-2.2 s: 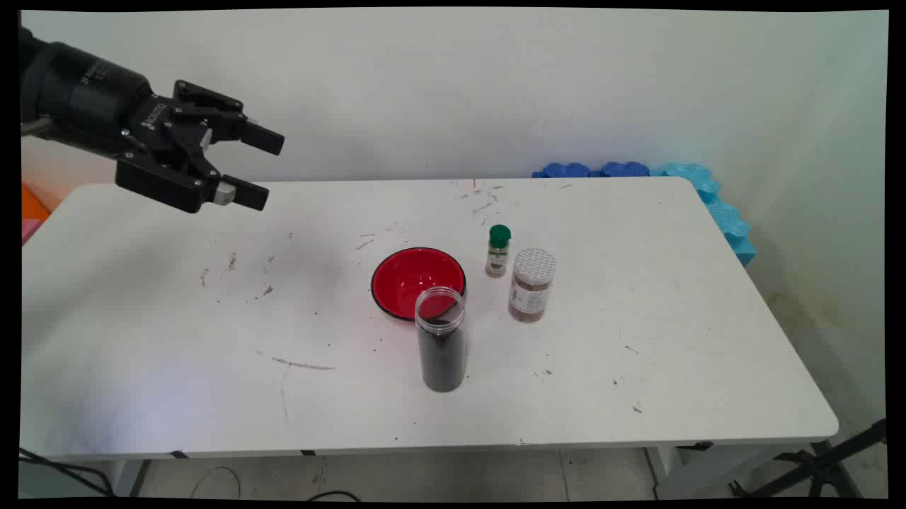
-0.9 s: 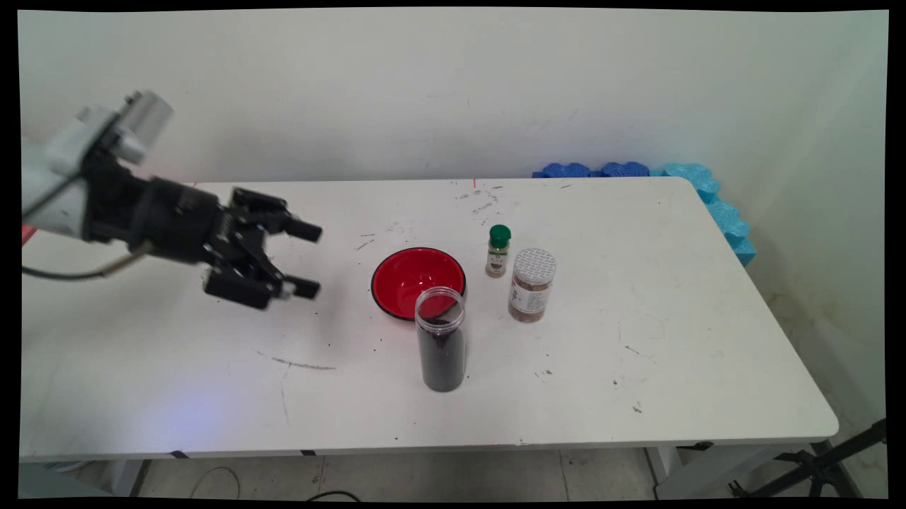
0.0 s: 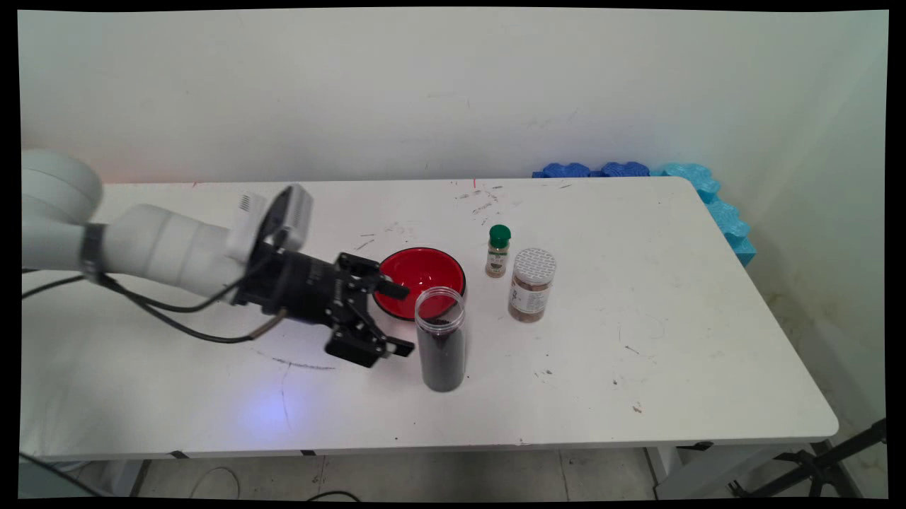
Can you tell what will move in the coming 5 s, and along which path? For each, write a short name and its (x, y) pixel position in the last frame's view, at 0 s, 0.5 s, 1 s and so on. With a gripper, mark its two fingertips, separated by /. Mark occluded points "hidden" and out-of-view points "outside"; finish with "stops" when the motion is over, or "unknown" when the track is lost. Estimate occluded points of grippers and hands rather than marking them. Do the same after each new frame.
clear jar of black grains: (442, 341) (442, 341) (443, 341) (445, 341) (432, 324) (420, 310) (413, 303) (405, 296) stops
black robot gripper: (413, 349)/(408, 294) (437, 358)/(432, 304) (451, 359)/(446, 311) (456, 355)/(454, 317) (443, 341)/(440, 301) (431, 327)/(428, 288) (425, 317)/(426, 288) (420, 306)/(424, 287) (422, 297)/(423, 289) (425, 288)/(423, 292) (428, 281)/(419, 297)

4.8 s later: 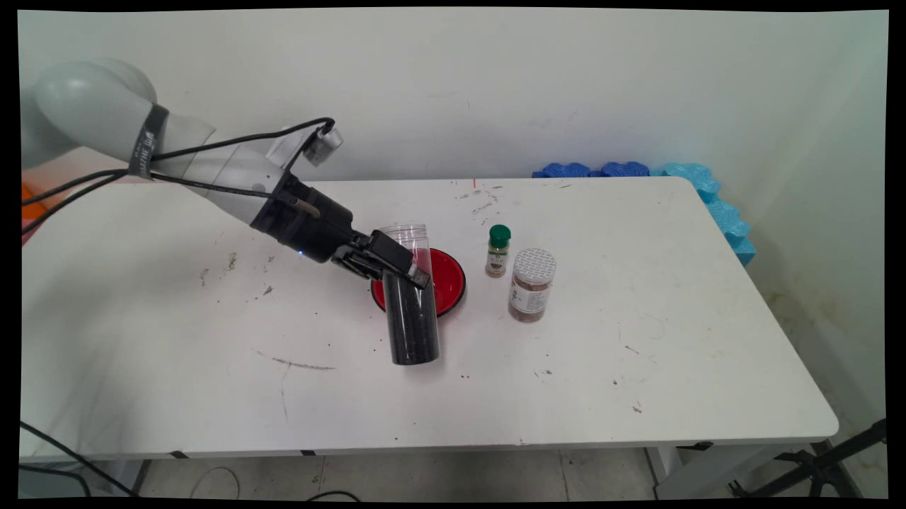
clear jar of black grains: (411, 294) (411, 296) (415, 304) (427, 308) (444, 299) (457, 285) (466, 270) (469, 263) (471, 256) (471, 252) (465, 263)
black robot gripper: (428, 283)/(423, 294) (428, 278)/(412, 301) (431, 279)/(407, 312) (440, 276)/(413, 316) (450, 265)/(425, 311) (459, 252)/(435, 300) (465, 240)/(445, 286) (466, 234)/(448, 281) (468, 228)/(451, 276) (469, 226)/(452, 274) (464, 232)/(444, 280)

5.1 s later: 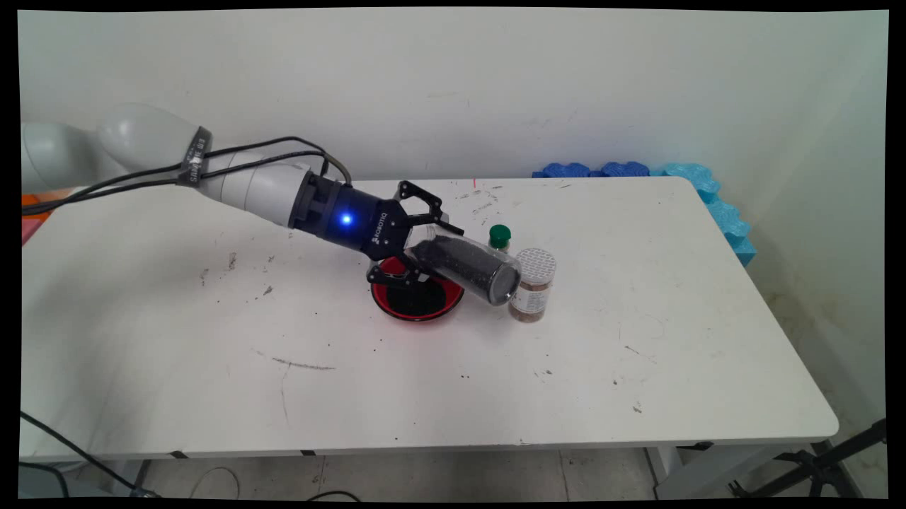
clear jar of black grains: (464, 264) (458, 257) (452, 250) (449, 238) (454, 220) (457, 213) (456, 222) (456, 231) (462, 247) (476, 276) (488, 303)
black robot gripper: (463, 233)/(443, 281) (461, 230)/(444, 268) (460, 226)/(445, 254) (460, 219)/(449, 236) (466, 210)/(462, 211) (469, 212)/(471, 196) (467, 230)/(466, 201) (466, 244)/(464, 208) (471, 262)/(470, 225) (484, 292)/(483, 254) (499, 318)/(496, 280)

